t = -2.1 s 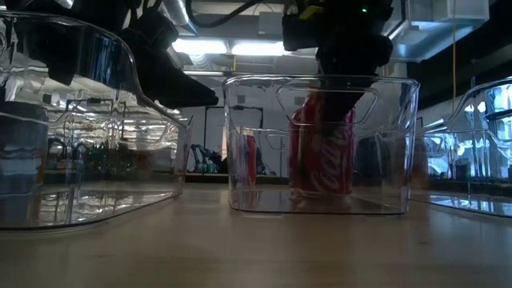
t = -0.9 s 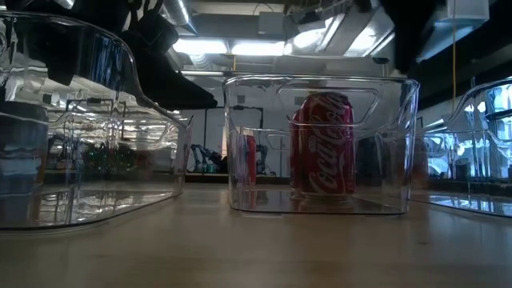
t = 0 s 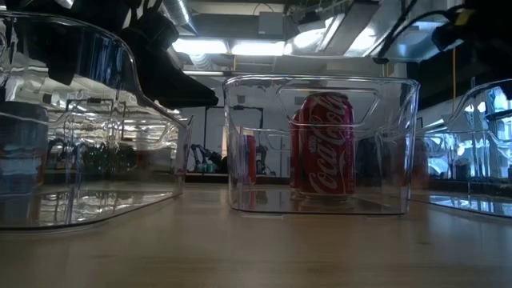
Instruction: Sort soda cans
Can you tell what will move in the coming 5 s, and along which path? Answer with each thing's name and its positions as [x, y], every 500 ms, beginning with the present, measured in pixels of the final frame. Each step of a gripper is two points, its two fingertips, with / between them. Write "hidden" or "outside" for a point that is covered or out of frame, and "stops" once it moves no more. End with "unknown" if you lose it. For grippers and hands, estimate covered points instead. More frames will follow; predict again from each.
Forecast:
red Coca-Cola can: [326, 145] [326, 145] [326, 145] [326, 145] [326, 145] [326, 145] [320, 145] [314, 145] [309, 145] stops
clear plastic bin: [320, 145] [320, 145] [320, 145] [320, 145] [320, 145] [320, 145] [306, 145] [292, 144] [280, 144] stops
clear plastic bin: [480, 154] [480, 154] [480, 154] [480, 154] [480, 154] [480, 154] [471, 151] [462, 148] [453, 146] [448, 146] [448, 146]
robot's right gripper: outside outside outside outside outside outside outside outside outside outside outside/[347, 24]

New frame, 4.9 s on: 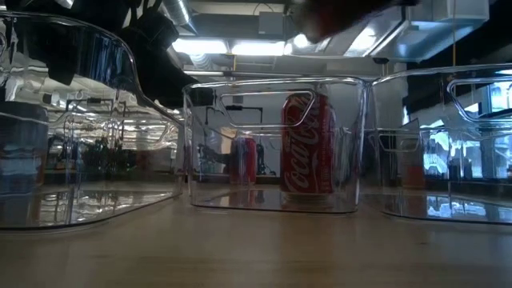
red Coca-Cola can: [346, 6] [314, 46] [298, 51] [272, 59] [261, 67] [261, 69] [266, 68] [269, 73] [271, 77] [269, 77] [261, 83]
robot's left gripper: [218, 101]/[215, 96] [225, 91]/[222, 82] [255, 55]/[255, 35] [258, 56]/[261, 37] [268, 73]/[274, 56] [270, 76]/[273, 59] [252, 66]/[255, 50] [235, 77]/[239, 65] [241, 86]/[242, 81] [244, 93]/[244, 91] [232, 89]/[232, 87]
robot's right gripper: outside/[367, 16] [334, 34]/[330, 53] [322, 43]/[317, 52] [289, 54]/[286, 60] [279, 59]/[275, 64] [278, 58]/[273, 62] [284, 59]/[280, 62] [288, 64]/[283, 66] [286, 65]/[282, 66] [274, 56]/[272, 59] [267, 67]/[266, 69]

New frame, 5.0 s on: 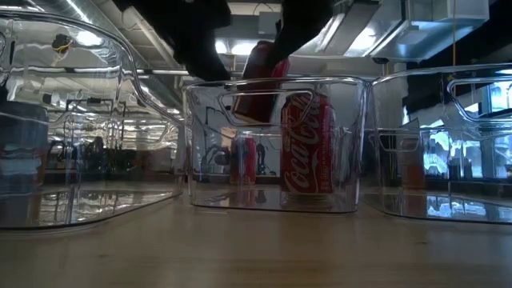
red Coca-Cola can: [261, 83] [265, 109] [266, 135] [263, 149] stops
robot's left gripper: [232, 89]/[232, 87] [221, 64]/[220, 61] [221, 66]/[220, 62] [222, 65]/[221, 62] [221, 67]/[220, 64] [231, 86]/[231, 83] [221, 84]/[221, 78] [218, 72]/[218, 66] [222, 58]/[221, 53] [224, 49]/[223, 44] [224, 49]/[224, 44]
robot's right gripper: [267, 67]/[266, 69] [269, 90]/[268, 92] [269, 127]/[268, 125] [268, 128]/[266, 125] [276, 96]/[273, 99] [341, 40]/[335, 58] [424, 16]/[412, 51] outside outside outside outside

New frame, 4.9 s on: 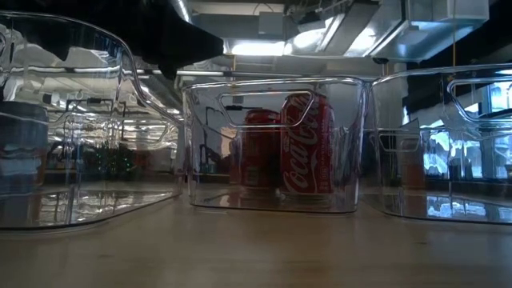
red Coca-Cola can: hidden hidden hidden hidden hidden hidden hidden hidden [322, 22] [276, 45] [265, 54]
robot's left gripper: [224, 50]/[223, 44] [224, 50]/[223, 44] [224, 50]/[223, 44] [224, 50]/[224, 44] [224, 49]/[224, 43] [224, 49]/[224, 43] [224, 48]/[224, 43] [224, 49]/[224, 43] [223, 56]/[222, 50] [218, 41]/[216, 33] [223, 63]/[222, 57]
robot's right gripper: outside outside outside outside outside outside outside outside outside/[345, 27] [276, 49]/[279, 58] [267, 48]/[270, 57]

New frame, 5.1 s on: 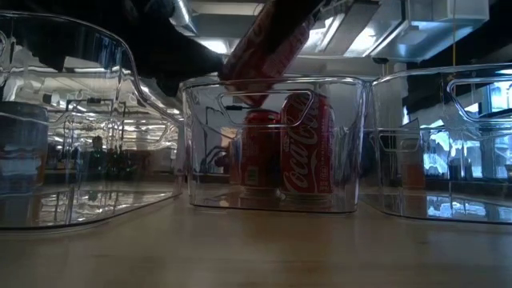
red Coca-Cola can: [266, 54] [262, 61] [259, 82] [257, 124] [256, 140] [259, 145] stops
robot's left gripper: [225, 71]/[224, 65] [236, 92]/[236, 87] [209, 102]/[207, 98] [203, 109]/[203, 106] [204, 108]/[203, 105] [204, 108]/[203, 105] [203, 109]/[202, 107] [202, 107]/[201, 104] [205, 103]/[204, 100] [209, 94]/[208, 90] [213, 86]/[212, 82]
robot's right gripper: [264, 47]/[268, 56] [250, 48]/[257, 56] [246, 78]/[254, 81] [246, 117]/[257, 120] [245, 132]/[256, 135] [242, 131]/[255, 135] [253, 53]/[262, 72] outside/[371, 20] outside outside outside

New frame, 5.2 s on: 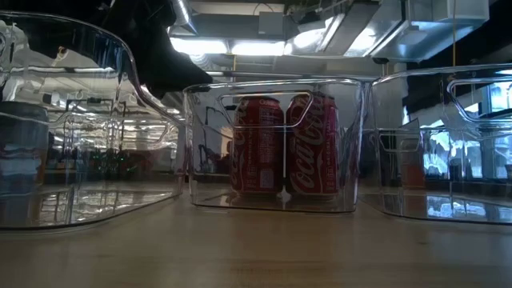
orange-red soda can: hidden hidden hidden hidden hidden hidden [506, 8] [434, 28] [412, 78] [431, 124] [446, 150]
robot's left gripper: [213, 86]/[212, 82] [212, 87]/[212, 82] [212, 87]/[212, 82] [212, 87]/[212, 82] [212, 87]/[212, 82] [213, 86]/[212, 82] [213, 86]/[212, 82] [213, 86]/[212, 82] [211, 89]/[211, 85] [208, 96]/[208, 92] [209, 96]/[208, 92]
robot's right gripper: outside outside outside outside outside outside outside [439, 2]/[436, 24] [405, 65]/[404, 71] [457, 120]/[445, 115] [459, 142]/[445, 135]

